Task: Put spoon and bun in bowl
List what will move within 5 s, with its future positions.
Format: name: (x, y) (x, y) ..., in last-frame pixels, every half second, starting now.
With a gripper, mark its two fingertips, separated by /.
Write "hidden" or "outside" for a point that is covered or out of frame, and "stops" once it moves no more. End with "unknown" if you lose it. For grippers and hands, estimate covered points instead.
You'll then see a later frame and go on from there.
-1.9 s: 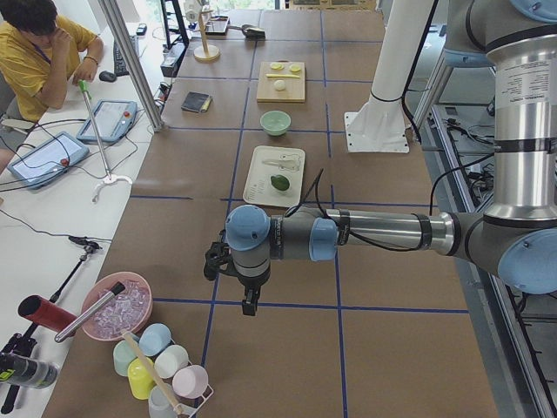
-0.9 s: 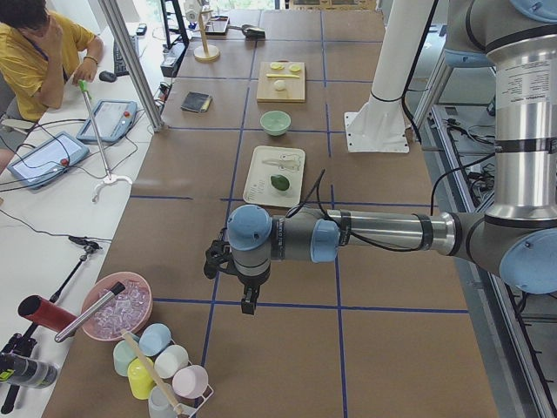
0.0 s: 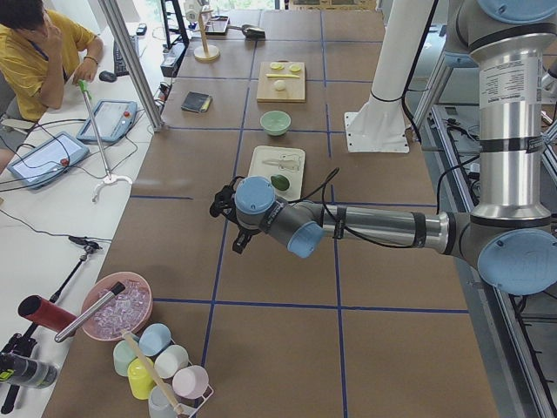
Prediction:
white spoon: (280, 162) hidden hidden (280, 162) (280, 162) (280, 162) (280, 162) (280, 152) (278, 133) (275, 124) (270, 122)
robot's left gripper: (242, 248)/(257, 223) (248, 201)/(261, 180) (261, 164)/(269, 145) (267, 158)/(274, 144) (268, 164)/(274, 153) (271, 165)/(276, 156) (273, 167)/(277, 159) (274, 163)/(276, 161) (273, 141)/(274, 138) (269, 113)/(270, 111) (266, 115)/(270, 109)

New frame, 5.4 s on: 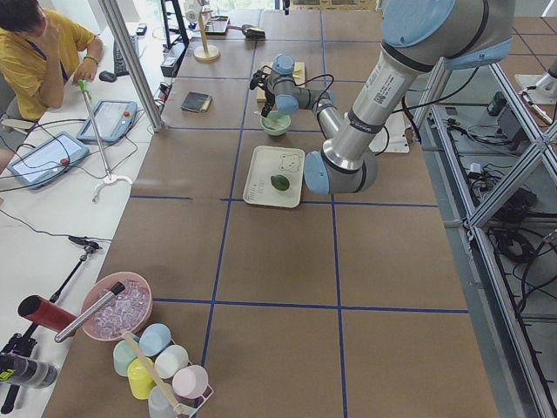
white round bun: hidden hidden (279, 84) (279, 84) (279, 84) (279, 84) (279, 84) (278, 85) (276, 87) (276, 94) (278, 109)
robot's left gripper: (263, 118)/(270, 106) (233, 139)/(241, 127) (227, 162)/(237, 149) (221, 175)/(236, 162) (223, 174)/(239, 159) stops
robot's right gripper: (289, 20)/(286, 16) (283, 38)/(282, 33) (279, 72)/(281, 67) (282, 86)/(284, 78) (282, 88)/(283, 80) (281, 90)/(282, 82) (281, 90)/(282, 85) (281, 86)/(281, 84) (277, 86)/(278, 83) (277, 105)/(279, 102) (278, 118)/(281, 113)

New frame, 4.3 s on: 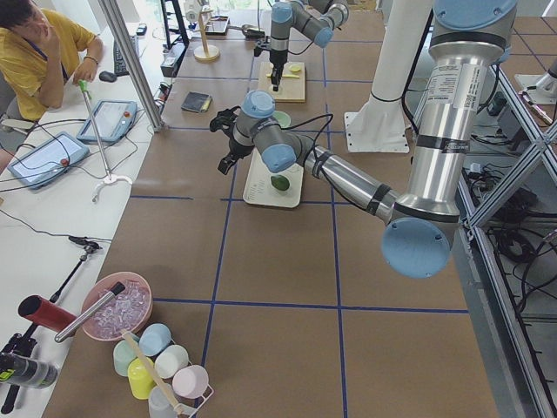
white round bun: (275, 88) (277, 103) (280, 118) (282, 125) stops
robot's left gripper: (225, 173)/(241, 158) (225, 173)/(241, 159) (225, 173)/(241, 158) (219, 194)/(237, 180) (209, 256)/(230, 234) (236, 299)/(251, 269) (249, 306)/(259, 273) (258, 312)/(265, 279) (264, 311)/(275, 280) (255, 310)/(270, 281) (260, 316)/(272, 285)
robot's right gripper: (277, 97)/(278, 94) (278, 115)/(280, 111) (278, 119)/(282, 112) (274, 91)/(279, 83) (274, 44)/(275, 37) (278, 20)/(277, 14) (280, 14)/(278, 9) (279, 14)/(277, 8) (279, 13)/(277, 7) (278, 14)/(276, 8) (275, 15)/(273, 9)

